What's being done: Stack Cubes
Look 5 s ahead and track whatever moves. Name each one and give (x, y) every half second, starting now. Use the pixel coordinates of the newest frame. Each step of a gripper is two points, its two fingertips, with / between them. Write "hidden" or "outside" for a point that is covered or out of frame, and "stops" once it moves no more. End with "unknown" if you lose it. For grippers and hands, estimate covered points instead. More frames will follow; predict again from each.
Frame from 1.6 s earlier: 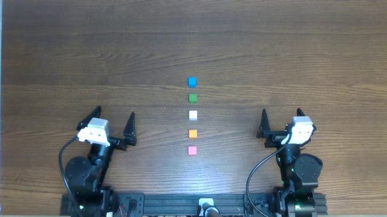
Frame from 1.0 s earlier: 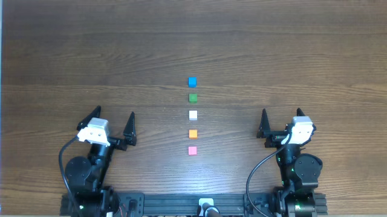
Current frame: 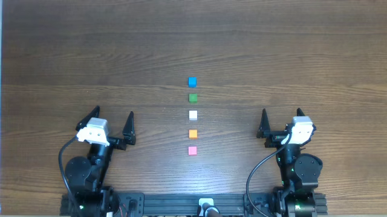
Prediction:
robot's left gripper: (98, 107)/(129, 112) (105, 107)/(135, 114) (135, 102)/(160, 113) (172, 126)/(198, 126) (175, 152)/(204, 147) (173, 153)/(201, 149) (177, 150)/(203, 148) (182, 150)/(201, 150) (186, 150)/(196, 150) (188, 150)/(194, 150) (193, 136)/(199, 136)

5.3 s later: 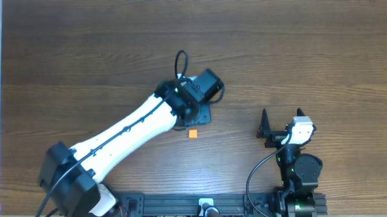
robot's left gripper: (191, 116)/(197, 115) (190, 115)/(196, 115) (186, 114)/(192, 114) (188, 113)/(194, 113) (188, 114)/(194, 114) (188, 112)/(194, 111) (188, 112)/(194, 112) (188, 112)/(194, 112) (188, 113)/(194, 112) (187, 112)/(195, 112) (179, 114)/(205, 111)

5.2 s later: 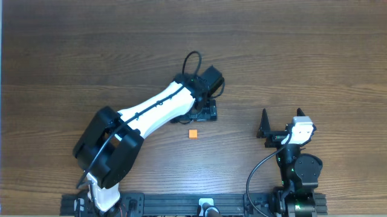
robot's left gripper: (179, 118)/(207, 116) (180, 137)/(206, 135) (183, 138)/(203, 136) (185, 138)/(201, 137) (187, 137)/(197, 137) (189, 137)/(194, 136) (186, 135)/(192, 135) (187, 111)/(193, 111) stops

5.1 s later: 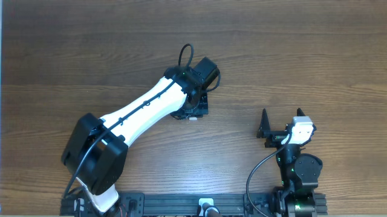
robot's left gripper: (189, 112)/(195, 112) (189, 112)/(195, 112) (189, 113)/(195, 112) (186, 113)/(197, 112) (178, 111)/(207, 108) (154, 60)/(186, 51) (65, 77)/(97, 67) (79, 102)/(112, 103) (96, 105)/(128, 110) (104, 108)/(134, 113) (104, 108)/(134, 113)

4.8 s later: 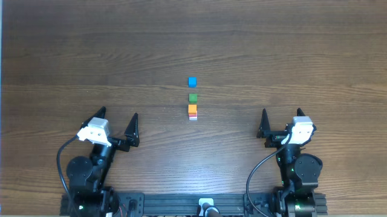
robot's right gripper: (265, 110)/(297, 109) (258, 110)/(290, 104) (251, 115)/(282, 104) (221, 82)/(255, 66) (185, 78)/(214, 72) (180, 91)/(207, 87) (180, 99)/(205, 94) (183, 96)/(205, 94) (185, 98)/(202, 96) (187, 99)/(199, 97) (189, 98)/(197, 97)

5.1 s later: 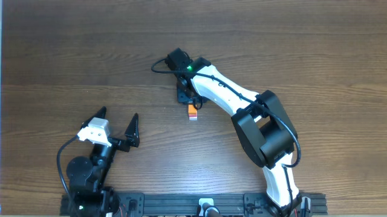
robot's right gripper: (190, 98)/(197, 98) (191, 98)/(196, 97) (192, 97)/(196, 97) (191, 89)/(195, 88) (194, 88)/(199, 87) (189, 104)/(194, 103) stops

